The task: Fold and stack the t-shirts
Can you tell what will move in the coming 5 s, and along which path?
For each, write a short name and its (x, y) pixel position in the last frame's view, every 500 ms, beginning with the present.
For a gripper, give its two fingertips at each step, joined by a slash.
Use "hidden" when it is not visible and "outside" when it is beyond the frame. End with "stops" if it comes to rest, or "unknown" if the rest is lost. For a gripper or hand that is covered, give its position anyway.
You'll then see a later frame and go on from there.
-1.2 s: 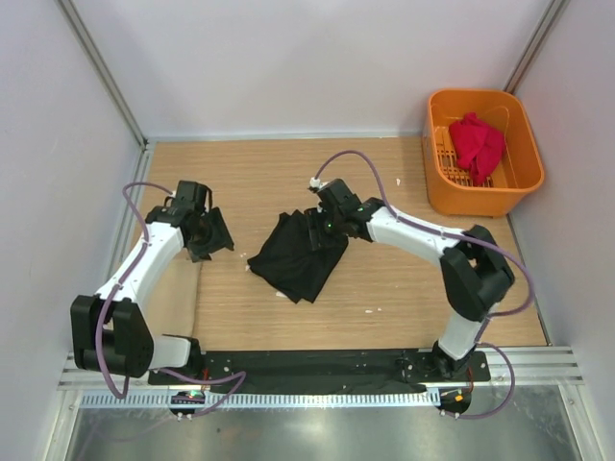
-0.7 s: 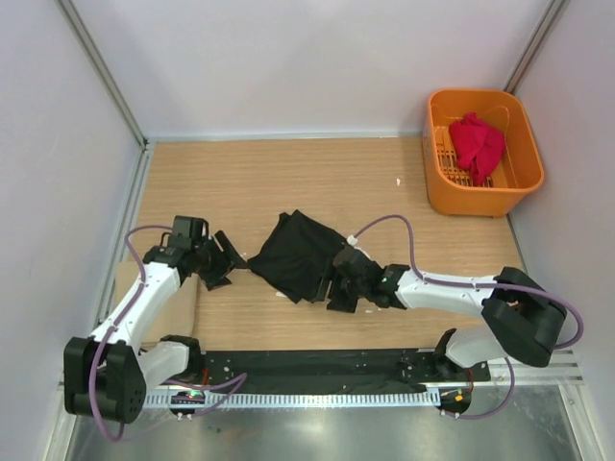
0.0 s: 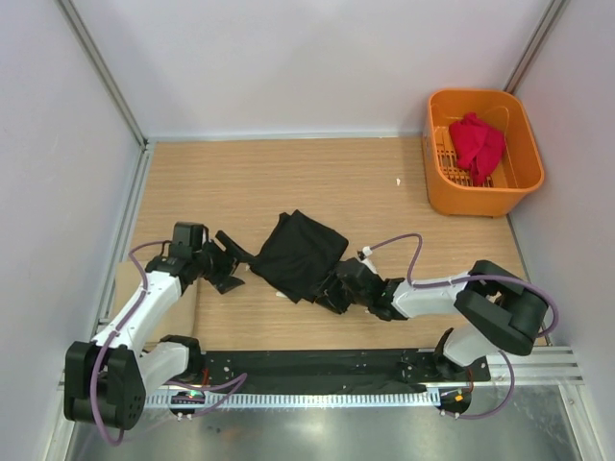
black t-shirt: (298, 256) (297, 252) (296, 247) (295, 244) (294, 242) (293, 242) (277, 245) (236, 253) (204, 257) (179, 263) (167, 273)
robot's left gripper: (244, 280)/(256, 259) (248, 295)/(261, 268) (258, 286)/(267, 256) (271, 283)/(276, 252) (274, 271)/(276, 244) (272, 254)/(272, 253) (258, 234)/(258, 233) (207, 243)/(207, 243) (158, 251)/(158, 251) (144, 264)/(144, 263) (130, 272)/(130, 272)
robot's right gripper: (308, 290)/(317, 300) (307, 286)/(307, 286) (302, 273)/(302, 273) (299, 261)/(299, 261) (299, 255)/(299, 255) (296, 252)/(298, 255) (318, 252)/(331, 260) (323, 261)/(337, 267) (326, 267)/(340, 273) (326, 270)/(340, 277) (326, 273)/(340, 278)

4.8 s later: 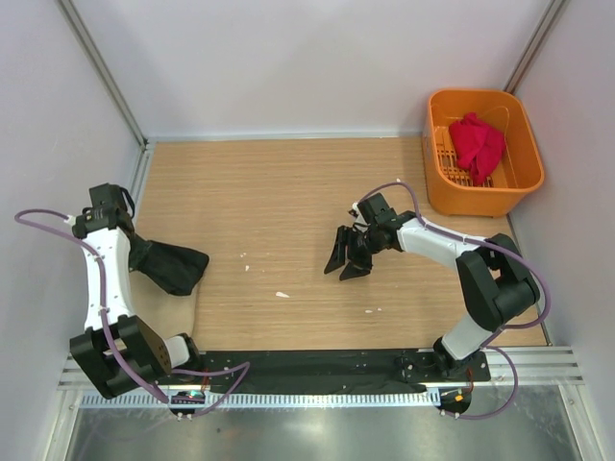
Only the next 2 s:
black t-shirt: (171, 266) (162, 280) (146, 295) stops
robot's left gripper: (138, 267)/(138, 267) (129, 282)/(129, 281) (121, 304)/(132, 287) (152, 304)/(172, 274) (263, 290)/(281, 273)
robot's right gripper: (326, 271)/(340, 277) (327, 274)/(341, 280) (327, 275)/(341, 281) (326, 275)/(340, 281) (339, 295)/(358, 312)

